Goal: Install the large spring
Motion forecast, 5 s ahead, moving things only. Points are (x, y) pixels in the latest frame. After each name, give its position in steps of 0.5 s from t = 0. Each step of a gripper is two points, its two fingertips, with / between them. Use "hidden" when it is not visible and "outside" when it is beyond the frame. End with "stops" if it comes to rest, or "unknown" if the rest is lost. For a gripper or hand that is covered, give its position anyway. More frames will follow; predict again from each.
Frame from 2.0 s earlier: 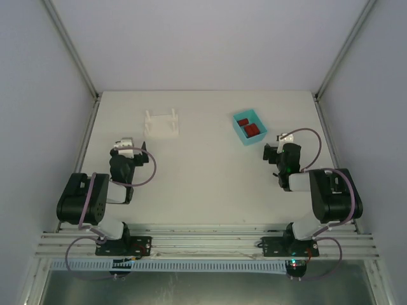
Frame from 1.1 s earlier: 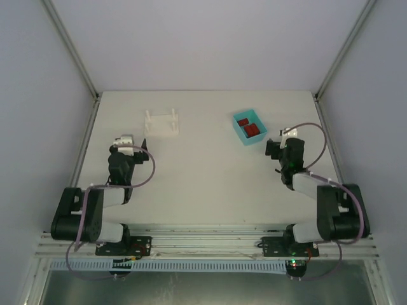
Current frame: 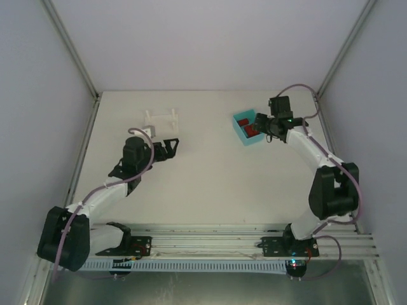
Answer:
large red spring: (254, 129) (254, 129) (254, 129) (254, 129) hidden hidden hidden hidden (213, 157) (207, 163) (205, 165)
robot's left gripper: (160, 143)/(177, 140) (165, 152)/(185, 154) (162, 149)/(182, 151) (161, 149)/(182, 150) (161, 149)/(181, 151) (161, 149)/(181, 150) (157, 149)/(179, 150) (158, 149)/(177, 149) (177, 142)/(190, 144) (196, 156)/(207, 161) (203, 161)/(210, 165)
robot's right gripper: (254, 123)/(269, 127) (249, 122)/(259, 125) (248, 118)/(256, 122) (249, 124)/(257, 128) (247, 127)/(255, 132) (248, 123)/(254, 125) (248, 117)/(254, 119) (228, 125)/(234, 123) (207, 165)/(212, 159) (202, 166)/(206, 159) (201, 167)/(205, 160)

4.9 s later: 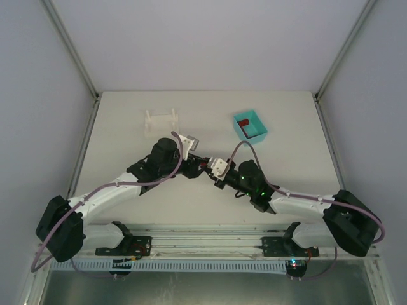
large red spring: (205, 165) (204, 165) (200, 158) hidden hidden hidden hidden hidden (148, 114) stops
robot's left gripper: (202, 160)/(210, 164) (204, 162)/(209, 164) (192, 147)/(198, 149) (163, 123)/(170, 123) (143, 111)/(149, 111) (141, 107)/(147, 106) (142, 107)/(148, 106) (143, 108)/(149, 107) (142, 110)/(152, 109) (133, 110)/(154, 105) (156, 142)/(176, 142)
robot's right gripper: (201, 167)/(205, 160) (200, 168)/(205, 159) (208, 165)/(226, 148) (219, 164)/(242, 153) (224, 165)/(247, 155) (226, 163)/(249, 154) (226, 163)/(249, 154) (225, 163)/(249, 154) (225, 163)/(248, 155) (230, 158)/(254, 152) (249, 132)/(269, 139)

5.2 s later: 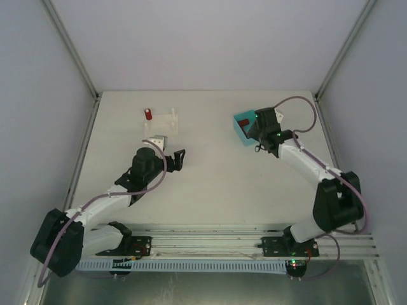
large red spring: (243, 122) (243, 122) hidden hidden hidden hidden hidden hidden hidden (222, 145) (211, 165)
robot's left gripper: (163, 148)/(184, 151) (158, 144)/(180, 148) (158, 145)/(180, 149) (158, 145)/(180, 149) (157, 145)/(179, 149) (156, 145)/(179, 148) (156, 145)/(179, 148) (155, 145)/(178, 149) (153, 149)/(175, 151) (182, 155)/(192, 161) (193, 158)/(200, 165)
robot's right gripper: (254, 127)/(266, 133) (248, 120)/(256, 126) (243, 121)/(250, 127) (242, 121)/(249, 128) (247, 123)/(253, 129) (248, 123)/(254, 129) (251, 125)/(256, 129) (250, 114)/(256, 117) (240, 119)/(247, 119) (213, 159)/(218, 154) (207, 170)/(211, 163)

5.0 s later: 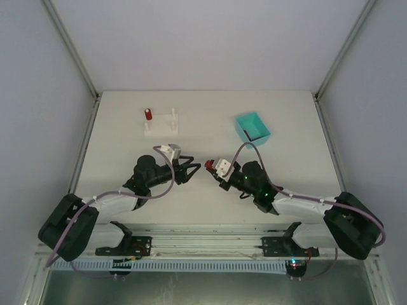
large red spring: (211, 165) (208, 168) (207, 166) (207, 167) (202, 160) (190, 137) hidden hidden hidden hidden hidden
robot's left gripper: (193, 158)/(200, 165) (201, 161)/(206, 167) (206, 164)/(209, 169) (207, 164)/(209, 167) (198, 160)/(202, 162) (182, 122)/(188, 123) (164, 103)/(171, 104) (167, 108)/(173, 108) (167, 102)/(173, 102) (169, 104)/(175, 105) (170, 104)/(176, 105)
robot's right gripper: (206, 170)/(210, 162) (203, 172)/(207, 165) (203, 172)/(207, 164) (203, 171)/(207, 164) (205, 174)/(221, 154) (226, 164)/(249, 155) (232, 165)/(256, 158) stops

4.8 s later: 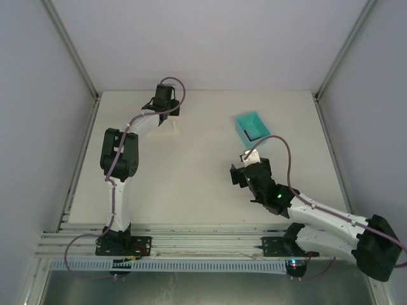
large red spring: (247, 135) (247, 135) (247, 135) (247, 135) (247, 135) (247, 135) (247, 135) hidden (255, 128) stops
robot's left gripper: (170, 105)/(176, 105) (168, 104)/(177, 104) (167, 104)/(177, 105) (156, 118)/(177, 117) (169, 154)/(188, 157) (167, 152)/(187, 156) stops
robot's right gripper: (233, 165)/(257, 159) (233, 166)/(256, 159) (233, 165)/(257, 159) (244, 143)/(269, 143) (254, 131)/(266, 132) (248, 131)/(258, 130) (245, 140)/(256, 138) (250, 138)/(256, 137) (251, 124)/(253, 123) (248, 127)/(254, 125) (247, 128)/(254, 125)

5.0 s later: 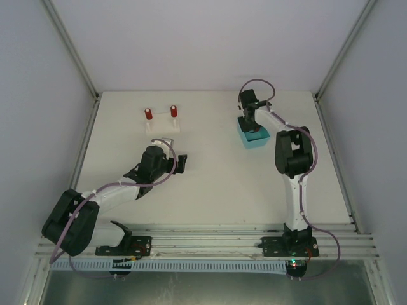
large red spring: (256, 128) (256, 128) hidden hidden hidden hidden (229, 142) (212, 159) (206, 159) stops
robot's left gripper: (166, 153)/(186, 156) (166, 153)/(186, 157) (165, 153)/(186, 157) (165, 153)/(186, 156) (164, 151)/(185, 154) (160, 153)/(180, 154) (175, 155)/(189, 158) (193, 148)/(201, 150) (199, 152)/(206, 155) (203, 157)/(208, 158) (203, 156)/(207, 158)
robot's right gripper: (247, 128)/(254, 125) (248, 127)/(256, 124) (249, 130)/(259, 127) (251, 130)/(258, 128) (252, 131)/(258, 129) (249, 129)/(256, 128) (227, 146)/(233, 143) (209, 166)/(215, 160) (203, 164)/(207, 158) stops

